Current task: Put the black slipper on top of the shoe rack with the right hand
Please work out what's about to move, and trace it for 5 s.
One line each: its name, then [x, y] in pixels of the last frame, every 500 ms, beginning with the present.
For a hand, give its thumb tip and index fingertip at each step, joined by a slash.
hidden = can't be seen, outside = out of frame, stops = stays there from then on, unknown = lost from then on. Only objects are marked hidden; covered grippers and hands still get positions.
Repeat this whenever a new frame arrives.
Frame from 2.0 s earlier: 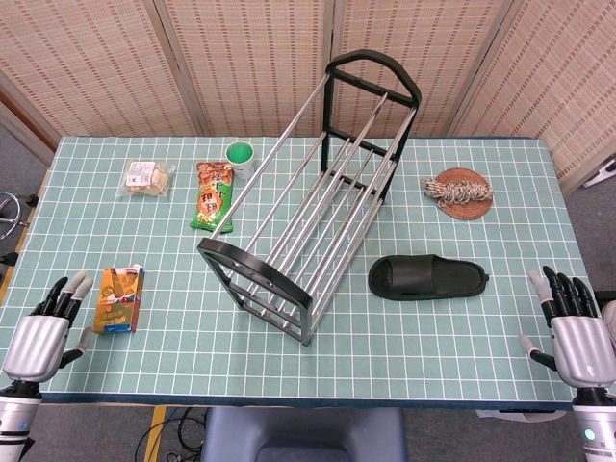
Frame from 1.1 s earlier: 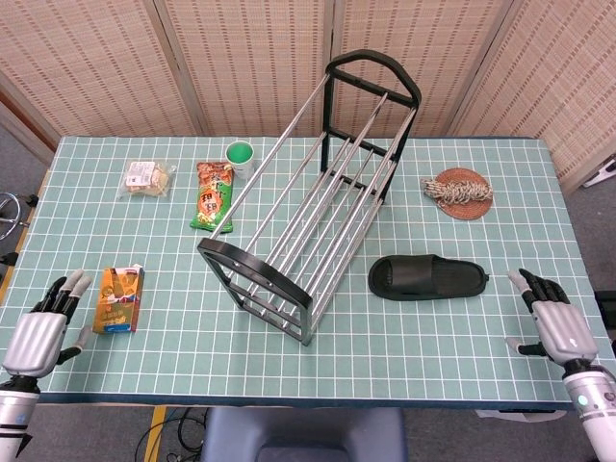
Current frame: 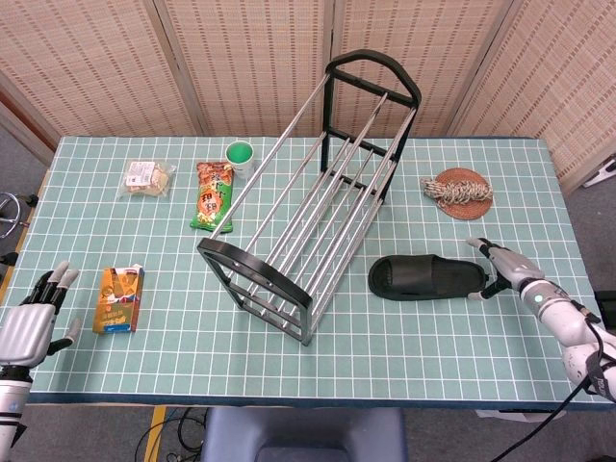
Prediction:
black slipper: [427, 277] [427, 277] [427, 277] [427, 277] [427, 277] [427, 270] [433, 261] [436, 248] [431, 231] [408, 217] [379, 202]
left robot hand: [78, 320]/[77, 271] [76, 320]/[75, 270] [78, 320]/[76, 270] [77, 319]/[75, 270] [77, 317]/[75, 269] [79, 316]/[77, 269] [81, 316]/[80, 269] [83, 315]/[82, 269] [80, 314]/[78, 266] [74, 313]/[72, 265] [68, 313]/[65, 263]
right robot hand: [470, 295]/[468, 241] [459, 305]/[446, 251] [463, 303]/[445, 250] [461, 301]/[441, 251] [453, 298]/[436, 252] [452, 289]/[437, 246] [458, 281]/[446, 236] [463, 270]/[452, 220] [459, 256]/[451, 200] [437, 245]/[432, 187] [405, 231]/[402, 176]

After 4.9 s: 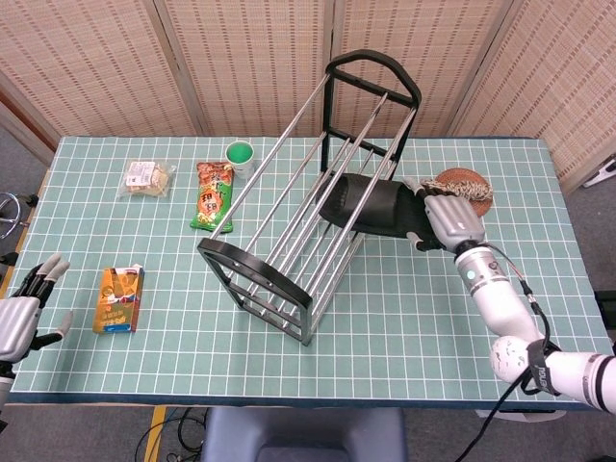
black slipper: [383, 205] [363, 188] [344, 181] [332, 186] [336, 185] [336, 185] [336, 185] [336, 185] [336, 185] [331, 185] [329, 185]
left robot hand: [70, 313]/[68, 264] [57, 313]/[51, 262] [48, 314]/[40, 262] [48, 314]/[40, 262] [53, 314]/[46, 263] [61, 315]/[56, 264] [66, 312]/[63, 263] [64, 312]/[60, 262] [63, 312]/[58, 262] [63, 313]/[58, 262] [66, 312]/[63, 262]
right robot hand: [409, 235]/[405, 180] [389, 215]/[387, 162] [369, 207]/[365, 154] [363, 213]/[353, 156] [366, 215]/[358, 156] [392, 223]/[386, 160] [434, 244]/[425, 182] [426, 241]/[419, 182] [418, 240]/[410, 181] [409, 244]/[400, 184] [411, 249]/[398, 189]

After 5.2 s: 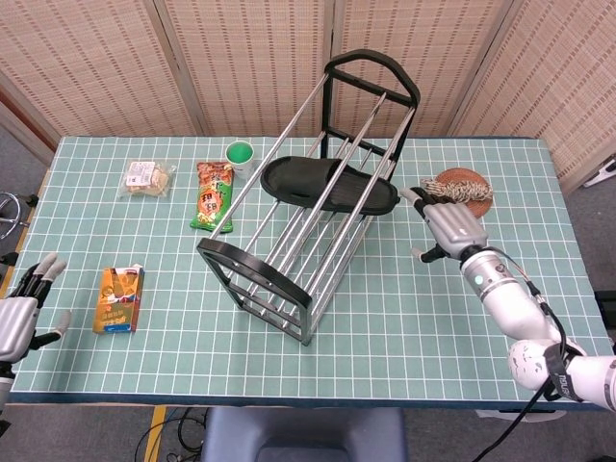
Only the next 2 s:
right robot hand: [414, 252]/[400, 192] [413, 246]/[401, 183] [402, 244]/[390, 184] [398, 253]/[384, 193] [466, 253]/[454, 187]

